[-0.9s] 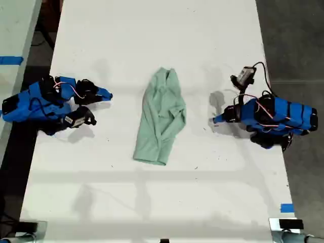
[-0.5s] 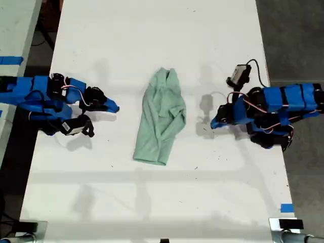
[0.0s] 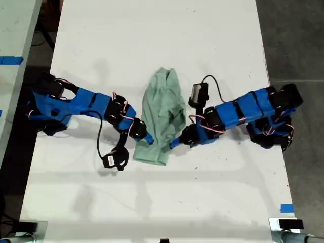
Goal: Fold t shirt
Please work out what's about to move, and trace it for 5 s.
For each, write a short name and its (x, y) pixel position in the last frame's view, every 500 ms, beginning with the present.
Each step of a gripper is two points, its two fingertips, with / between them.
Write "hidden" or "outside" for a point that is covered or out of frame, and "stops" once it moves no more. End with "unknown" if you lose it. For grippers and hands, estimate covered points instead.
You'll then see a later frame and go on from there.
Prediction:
mint green t-shirt: (160, 117) (160, 117) (161, 118) (162, 119) (162, 108) (159, 98) (157, 96) stops
robot's left gripper: (146, 141)/(153, 142) (141, 152)/(149, 154) (151, 155)/(151, 155) (154, 155)/(154, 156) (154, 123)/(154, 123) (146, 73)/(154, 73) (131, 58)/(143, 55) (113, 98)/(113, 98) (112, 113)/(112, 113) (110, 123)/(111, 122) (109, 127)/(111, 125)
robot's right gripper: (190, 144)/(176, 143) (184, 148)/(167, 148) (180, 152)/(171, 152) (177, 153)/(175, 153) (173, 121)/(172, 121) (184, 77)/(174, 75) (196, 69)/(173, 64) (220, 112)/(220, 112) (220, 134)/(220, 134) (219, 132)/(215, 135) (218, 132)/(216, 135)

